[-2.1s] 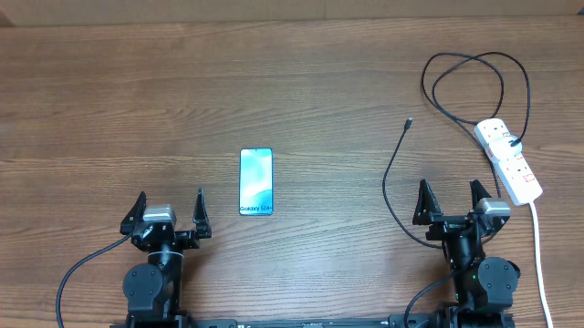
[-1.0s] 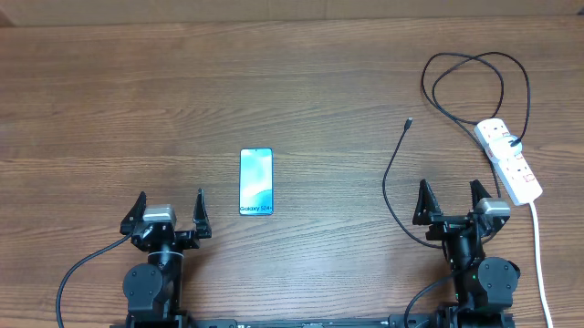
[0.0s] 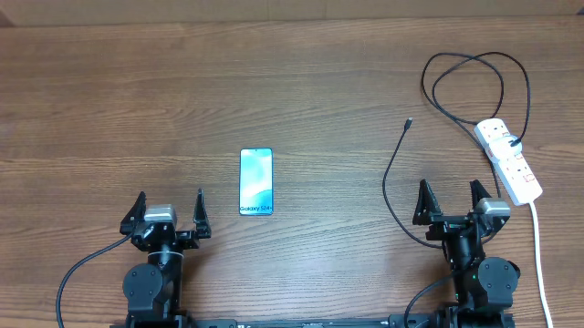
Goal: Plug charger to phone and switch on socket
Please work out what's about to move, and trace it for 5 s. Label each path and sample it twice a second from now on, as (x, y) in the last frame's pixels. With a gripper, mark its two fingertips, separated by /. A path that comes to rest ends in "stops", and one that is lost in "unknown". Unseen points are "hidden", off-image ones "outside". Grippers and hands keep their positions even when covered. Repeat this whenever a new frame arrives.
robot's left gripper: (146, 195)/(196, 192) (151, 193)/(201, 193) (143, 189)/(200, 194) (158, 168)/(211, 172) (189, 166)/(241, 167) (226, 175)/(272, 173) (229, 191)/(273, 188) (231, 183)/(272, 181) (233, 177)/(274, 175) (233, 183)/(274, 181) (233, 184)/(274, 182)

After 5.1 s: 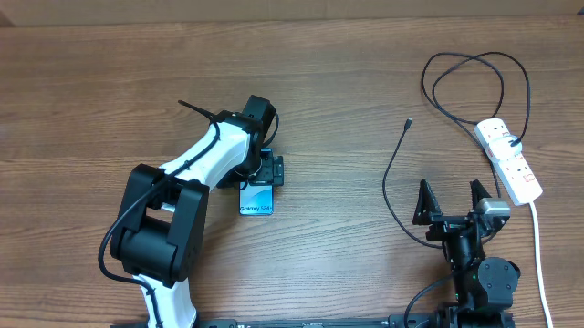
blue-screen Galaxy smartphone: (256, 181) (256, 181) (255, 181) (255, 183) (256, 175) (258, 171) (270, 176) (285, 179) (312, 169) (329, 162) (326, 156)
robot's left gripper: (234, 184)/(273, 182) (238, 184)/(270, 182) (241, 184)/(267, 183) (241, 184)/(267, 182) (242, 174)/(268, 173) (239, 172)/(266, 171) (257, 182)/(283, 177) (275, 186)/(300, 176) (303, 177)/(324, 161) (322, 172)/(339, 150) (327, 166)/(343, 144)

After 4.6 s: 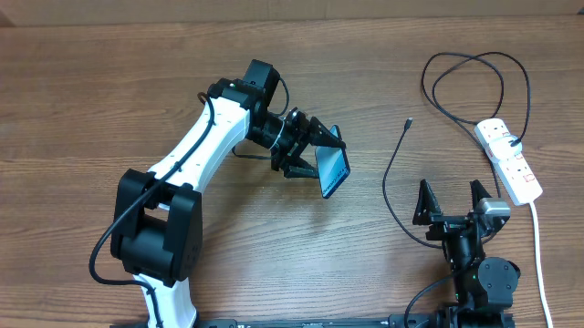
blue-screen Galaxy smartphone: (332, 161) (325, 155) (313, 149) (296, 148) (296, 152) (299, 153) (307, 149) (313, 144) (320, 147) (328, 149) (331, 149)
robot's left gripper: (323, 172)/(340, 150) (325, 165)/(342, 144) (299, 155)/(316, 135) (286, 160)/(303, 140) (288, 163)/(305, 142) (291, 164)/(308, 143) (302, 159)/(318, 139) (304, 154)/(320, 132) (309, 155)/(326, 134) (319, 161)/(337, 141) (322, 160)/(340, 140)
robot's right gripper: (426, 181)/(473, 182) (413, 186)/(456, 180) (387, 207)/(397, 202) (387, 209)/(392, 204) (391, 209)/(411, 207) (389, 187)/(414, 191) (344, 179)/(376, 177) (310, 156)/(346, 156) (311, 148)/(338, 151) (317, 150)/(333, 152) (320, 155)/(331, 156)

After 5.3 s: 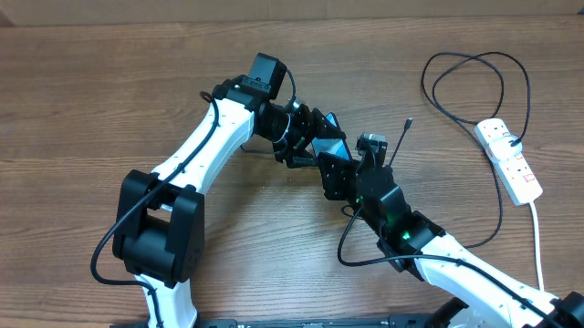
blue-screen Galaxy smartphone: (332, 149) (332, 149) (332, 154) (313, 158) (301, 176) (291, 193) (288, 189) (289, 183) (289, 186) (270, 191) (267, 191)
robot's left gripper: (322, 160)/(340, 141) (322, 160)/(340, 140) (321, 159)/(343, 136) (295, 157)/(321, 125) (192, 144)/(222, 113) (155, 189)/(196, 162) (136, 240)/(175, 197) (191, 242)/(209, 196) (223, 232)/(232, 188) (242, 210)/(251, 169) (243, 195)/(249, 166)
robot's right gripper: (322, 156)/(330, 157) (327, 156)/(330, 157) (329, 154)/(329, 154) (312, 164)/(312, 164) (304, 184)/(304, 184) (297, 198)/(297, 198) (294, 191)/(294, 191) (297, 185)/(297, 185) (295, 187)/(295, 187) (273, 195)/(273, 195) (268, 197)/(268, 197)

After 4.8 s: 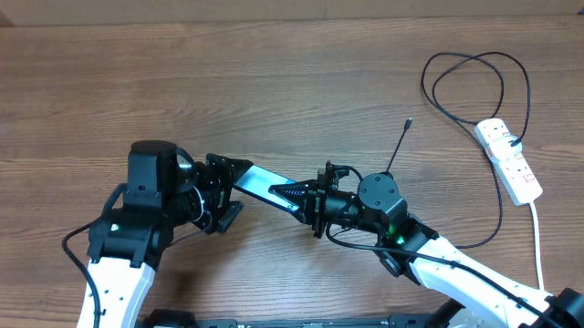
blue-screen Galaxy smartphone: (269, 190) (264, 194) (267, 188) (267, 182) (263, 178) (261, 178) (258, 175) (255, 172) (256, 182) (257, 191) (256, 198)
robot's left gripper: (241, 202)/(248, 168) (246, 191)/(250, 169) (248, 179)/(251, 164) (255, 181)/(258, 166) (259, 179)/(260, 171) (259, 173)/(259, 173) (258, 171)/(258, 171) (244, 162)/(244, 162) (266, 176)/(266, 176) (260, 192)/(260, 192) (257, 190)/(258, 190)
robot's right gripper: (272, 193)/(272, 193) (265, 196)/(265, 196) (268, 190)/(268, 190) (271, 183)/(271, 183) (265, 186)/(265, 186) (265, 184)/(265, 184) (265, 178)/(264, 193) (271, 189)/(275, 225) (279, 190)/(303, 209) (317, 165)/(347, 173) (370, 161)/(407, 174)

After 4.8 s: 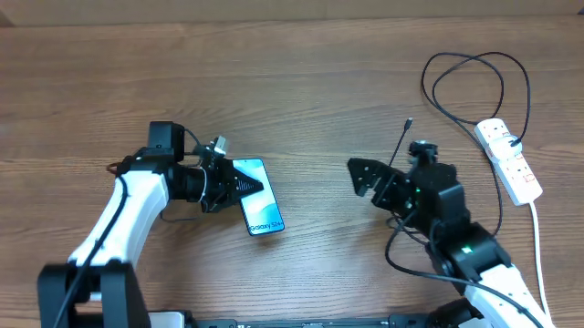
blue-screen Galaxy smartphone: (257, 197) (254, 199) (250, 201) (251, 191) (250, 190) (248, 189) (248, 189) (248, 188) (247, 188) (247, 184) (248, 163)
black charger cable: (458, 126) (458, 126) (458, 126) (458, 126) (458, 126) (458, 126) (457, 128) (457, 133) (456, 138) (455, 143) (448, 147)
robot's left gripper: (259, 189)/(259, 189) (255, 195)/(255, 195) (254, 192)/(254, 192) (254, 182)/(254, 182) (253, 180)/(253, 180) (251, 179)/(252, 179) (251, 179)/(251, 179) (250, 179)/(251, 179) (250, 179)/(250, 179) (250, 179)/(250, 179) (251, 171)/(251, 171)
robot's right gripper: (355, 164)/(388, 176) (384, 153)/(425, 166) (382, 147)/(423, 160) (403, 127)/(439, 147) (398, 118)/(427, 132) (400, 122)/(422, 131) (406, 135)/(406, 135) (393, 191)/(393, 191) (375, 192)/(382, 193) (378, 197)/(378, 197) (343, 208)/(343, 208)

